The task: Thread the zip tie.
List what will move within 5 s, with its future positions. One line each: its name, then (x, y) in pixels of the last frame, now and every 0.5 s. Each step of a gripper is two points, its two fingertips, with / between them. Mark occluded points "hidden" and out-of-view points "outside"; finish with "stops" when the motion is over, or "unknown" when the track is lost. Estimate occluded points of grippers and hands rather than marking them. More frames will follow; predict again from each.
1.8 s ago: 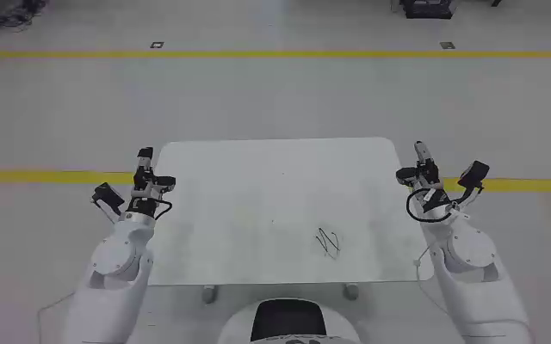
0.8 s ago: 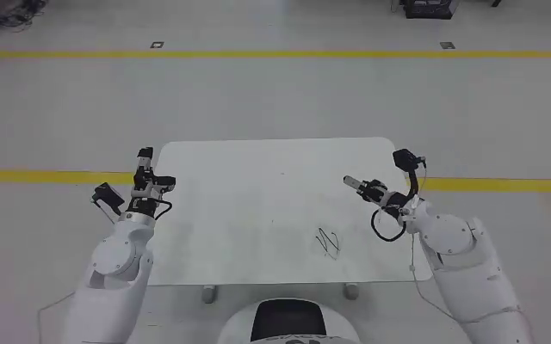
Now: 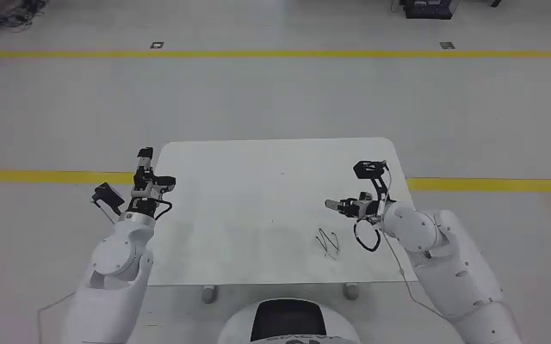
robot's right gripper: (325, 203)/(363, 201) (319, 215)/(360, 209) (312, 223)/(352, 213) (309, 226)/(350, 215) (313, 245)/(350, 224) (312, 247)/(346, 224) (311, 251)/(342, 225) (313, 251)/(338, 230) (318, 244)/(327, 236) (319, 242)/(325, 239) (318, 243)/(323, 239)

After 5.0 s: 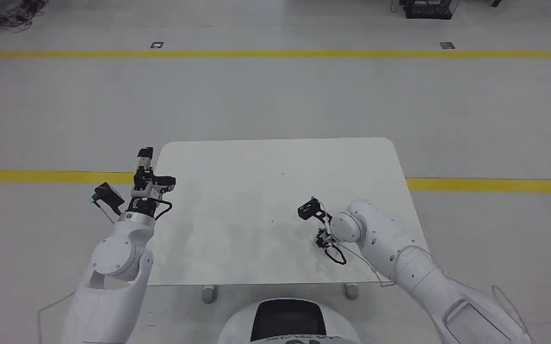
black zip tie: (325, 248) (325, 248) (325, 248) (327, 246) (329, 239) (331, 233) (331, 231) (332, 229) (336, 221) (341, 210) (341, 198)
robot's left gripper: (168, 180)/(147, 150) (168, 180)/(147, 150) (168, 180)/(147, 150) (168, 180)/(147, 150) (168, 180)/(147, 150) (168, 180)/(147, 150) (168, 180)/(147, 150) (168, 180)/(147, 150) (185, 175)/(184, 153) (202, 180)/(215, 167) (240, 181)/(278, 197)
robot's right gripper: (318, 243)/(323, 239) (318, 244)/(323, 240) (320, 242)/(322, 241) (322, 237)/(322, 237) (325, 230)/(325, 229) (327, 226)/(327, 226) (330, 218)/(330, 218) (332, 220)/(332, 220) (340, 205)/(340, 205) (343, 200)/(343, 201) (343, 189)/(343, 189)

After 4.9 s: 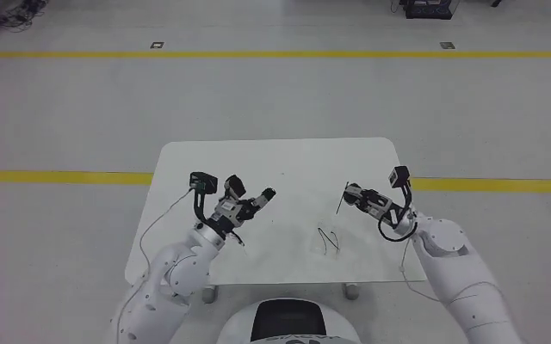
black zip tie: (342, 198) (336, 198) (331, 198) (330, 198) (328, 199) (327, 197) (325, 196) (321, 197) stops
robot's left gripper: (236, 180)/(272, 192) (247, 178)/(287, 203) (270, 180)/(307, 220) (288, 180)/(309, 230) (300, 178)/(314, 230) (308, 178)/(314, 228) (313, 173)/(317, 223) (318, 173)/(320, 223) (317, 171)/(318, 221) (321, 183)/(321, 207) (320, 186)/(320, 203)
robot's right gripper: (344, 189)/(344, 189) (338, 189)/(338, 189) (334, 189)/(334, 189) (332, 189)/(332, 190) (330, 190)/(330, 191) (330, 188)/(330, 188) (329, 186)/(328, 186) (324, 187)/(324, 188) (320, 189)/(320, 190) stops

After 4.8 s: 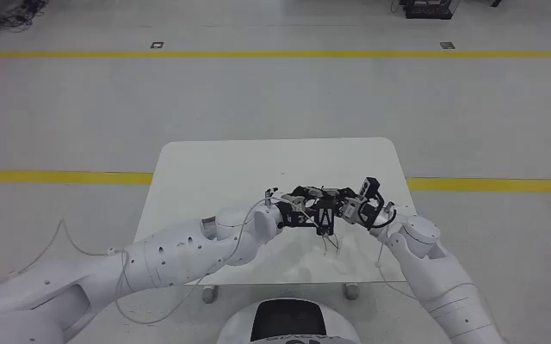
black zip tie: (318, 200) (318, 201) (318, 201) (314, 200) (311, 199) (305, 199) (299, 200) (302, 201) (305, 203) (308, 205) (309, 206)
robot's left gripper: (320, 186)/(321, 204) (320, 189)/(320, 199) (319, 190)/(319, 199) (319, 196)/(319, 196) (314, 190)/(314, 190) (311, 191)/(311, 191) (303, 197)/(304, 198) (305, 200)/(305, 200) (304, 202)/(304, 202) stops
robot's right gripper: (320, 191)/(320, 191) (320, 192)/(320, 192) (320, 192)/(320, 193) (321, 192)/(320, 193) (341, 174)/(328, 208) (344, 172)/(331, 207) (344, 184)/(336, 209) (340, 197)/(336, 211) (339, 202)/(334, 215) (344, 211)/(332, 224) (337, 205)/(326, 219)

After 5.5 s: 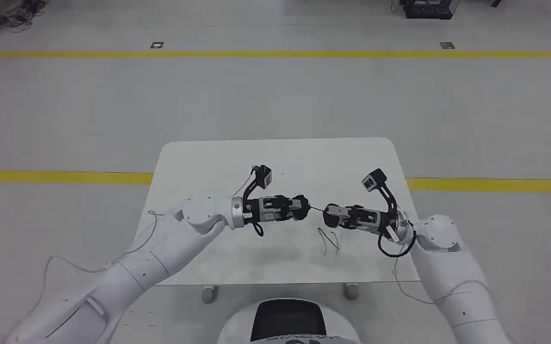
black zip tie: (310, 207) (312, 207) (314, 206) (312, 208) (309, 212) (306, 216) stops
robot's left gripper: (308, 205)/(309, 205) (309, 205)/(309, 204) (309, 205)/(309, 204) (301, 219)/(309, 201) (304, 223)/(309, 200) (305, 225)/(312, 202) (310, 221)/(315, 205) (308, 217)/(312, 202) (311, 218)/(315, 206) stops
robot's right gripper: (328, 210)/(323, 215) (327, 212)/(326, 213) (327, 211)/(327, 211) (326, 214)/(325, 214) (322, 218)/(322, 218) (320, 221)/(320, 221) (317, 221)/(317, 221) (320, 223)/(319, 223) (318, 223)/(318, 223) (316, 220)/(316, 221) (316, 218)/(315, 218)

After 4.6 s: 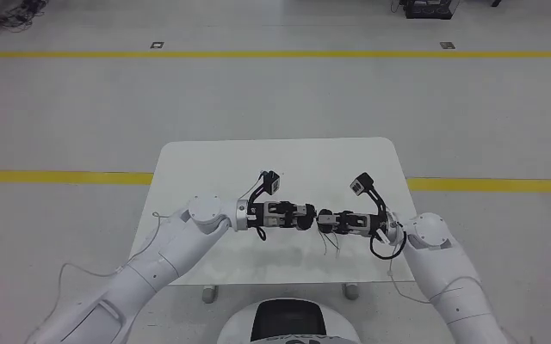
black zip tie: (303, 217) (303, 216) (303, 217) (303, 217) (299, 214) (293, 211) (279, 206) stops
robot's left gripper: (312, 217)/(315, 211) (314, 218)/(315, 215) (315, 218)/(316, 217) (315, 218)/(315, 218) (311, 218)/(311, 218) (303, 210)/(303, 210) (288, 206)/(288, 206) stops
robot's right gripper: (316, 220)/(316, 220) (315, 218)/(315, 218) (315, 219)/(315, 219) (315, 221)/(315, 221) (332, 212)/(325, 222) (332, 209)/(328, 221) (315, 219)/(338, 223) (313, 234)/(342, 225) (315, 243)/(344, 227) (320, 254)/(344, 227) (319, 256)/(342, 227)

